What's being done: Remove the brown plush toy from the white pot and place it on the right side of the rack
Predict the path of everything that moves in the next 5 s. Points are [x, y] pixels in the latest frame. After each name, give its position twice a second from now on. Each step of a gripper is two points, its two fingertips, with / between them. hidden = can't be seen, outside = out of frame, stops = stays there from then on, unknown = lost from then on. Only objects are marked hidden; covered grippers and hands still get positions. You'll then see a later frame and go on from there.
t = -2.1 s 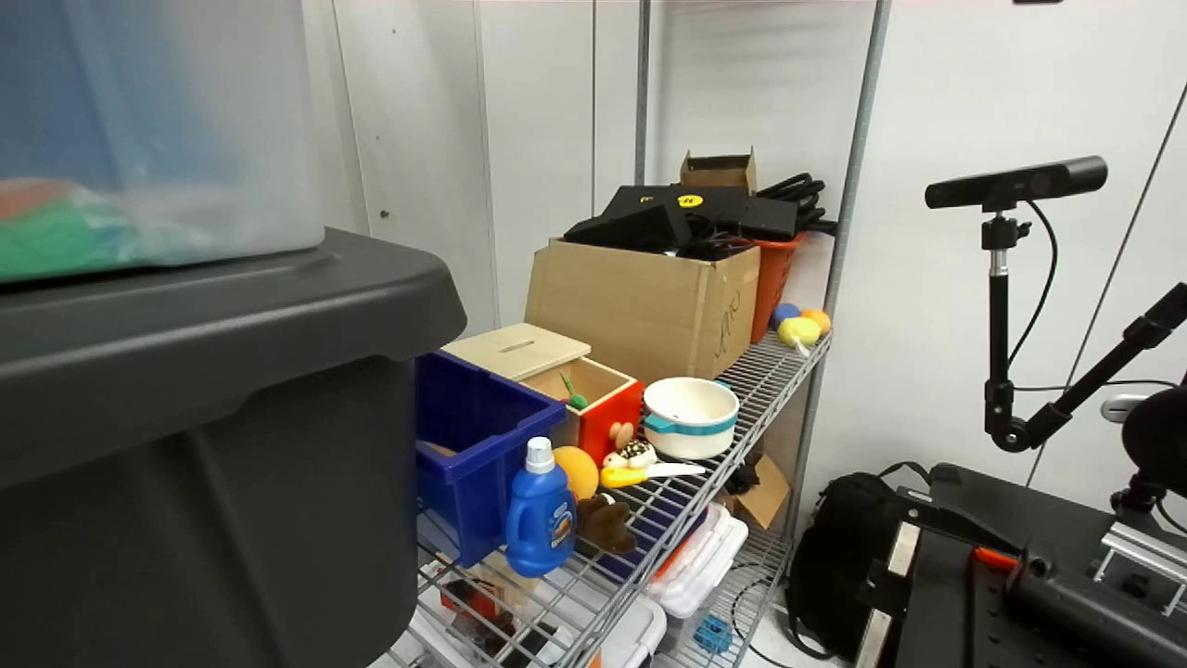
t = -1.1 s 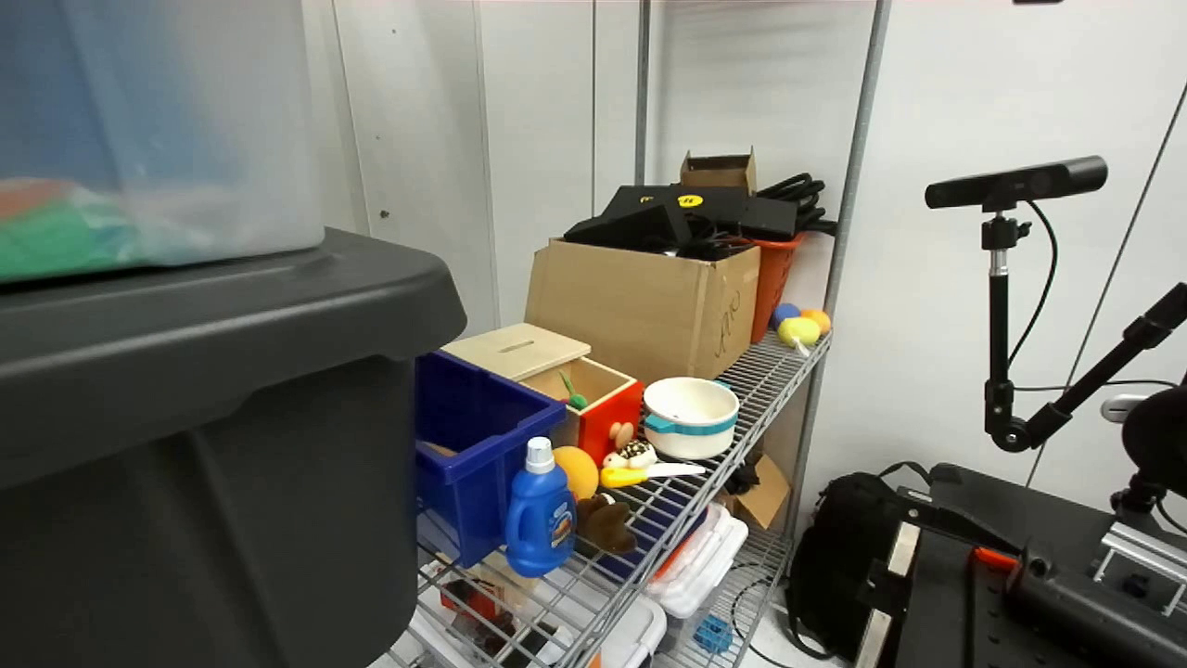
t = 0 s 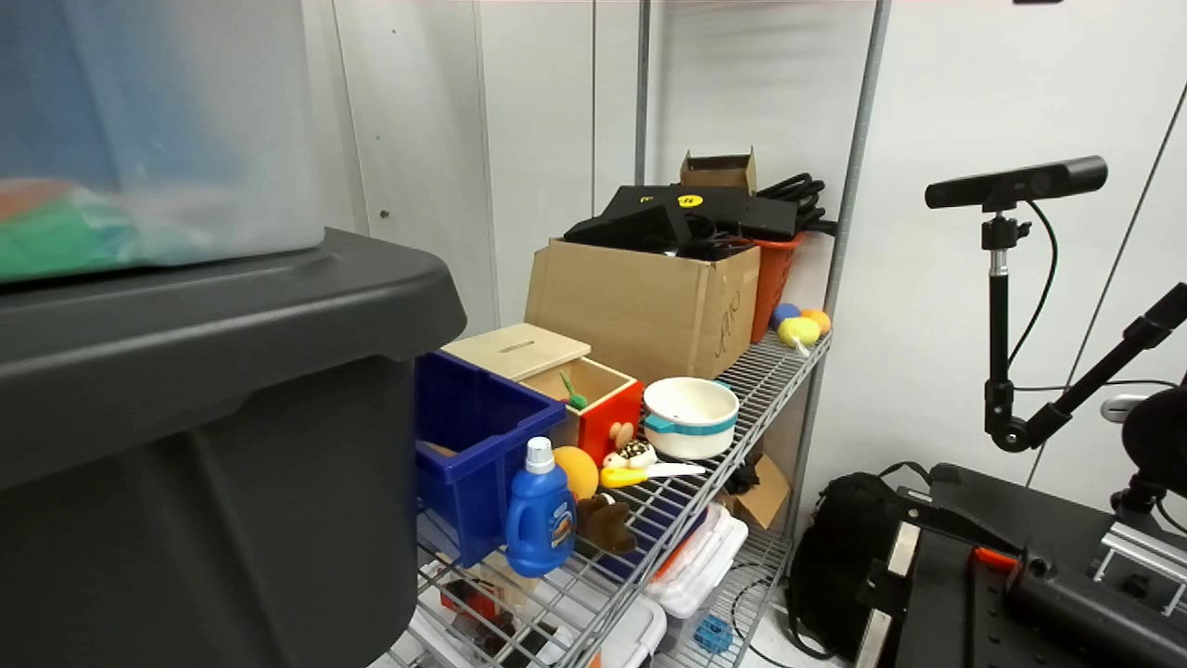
gripper: outside outside outside outside outside outside outside outside outside outside [1042, 21]/outside

